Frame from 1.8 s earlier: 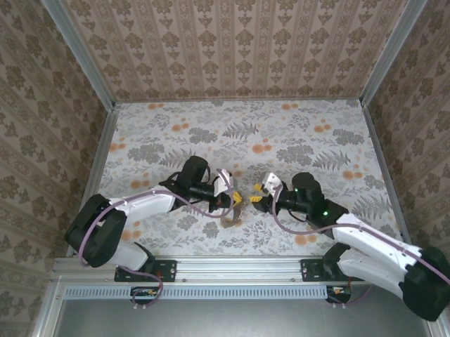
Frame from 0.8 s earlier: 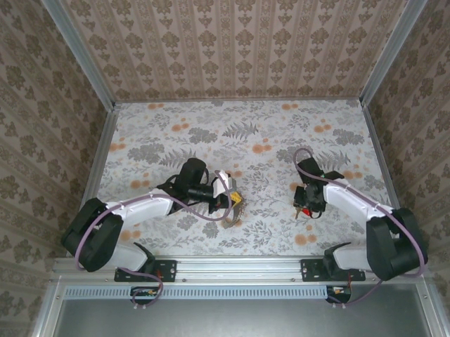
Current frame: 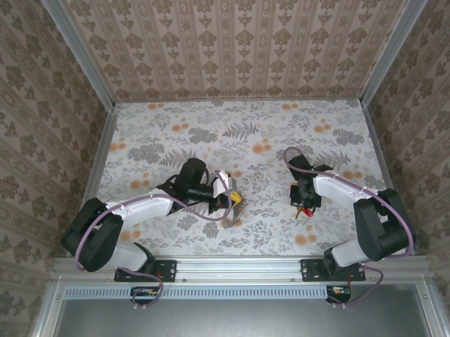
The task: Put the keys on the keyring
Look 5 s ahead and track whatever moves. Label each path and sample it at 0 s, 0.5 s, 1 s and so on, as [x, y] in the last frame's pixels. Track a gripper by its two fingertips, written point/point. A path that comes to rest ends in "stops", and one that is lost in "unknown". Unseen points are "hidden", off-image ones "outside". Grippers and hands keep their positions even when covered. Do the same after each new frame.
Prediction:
key with red tag: [304, 211] [305, 210] [308, 212] [308, 212] [308, 212] [308, 212] [303, 208] [278, 195] [262, 201] [255, 202] [249, 202]
robot's right gripper: [300, 204]/[303, 204] [302, 203]/[304, 203] [305, 204]/[307, 205] [305, 204]/[308, 205] [305, 206]/[308, 207] [304, 205]/[307, 205] [305, 204]/[306, 204] [281, 191]/[282, 191] [260, 200]/[260, 200] [251, 200]/[252, 199] [245, 201]/[246, 200]

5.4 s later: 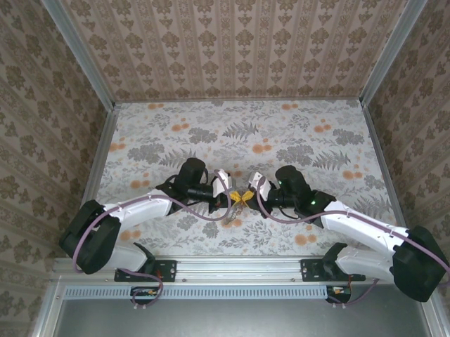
robot's right gripper: [243, 199]/[243, 198] [242, 194]/[242, 194] [245, 193]/[246, 192] [247, 193]/[248, 191] [253, 193]/[257, 188] [247, 198]/[251, 191] [247, 197]/[247, 197] [249, 198]/[252, 192] [246, 199]/[248, 194] stops

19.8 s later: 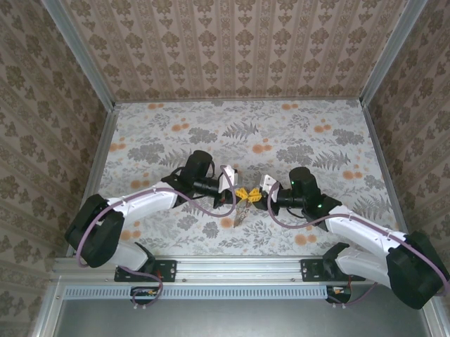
robot's left gripper: [247, 197]/[247, 197] [246, 195]/[246, 196] [248, 195]/[248, 198] [247, 197]/[247, 198] [247, 197]/[247, 197] [246, 195]/[246, 195] [244, 194]/[244, 195] [243, 188]/[244, 195] [244, 190]/[244, 197] [246, 193]/[245, 197] [246, 196]/[246, 196]

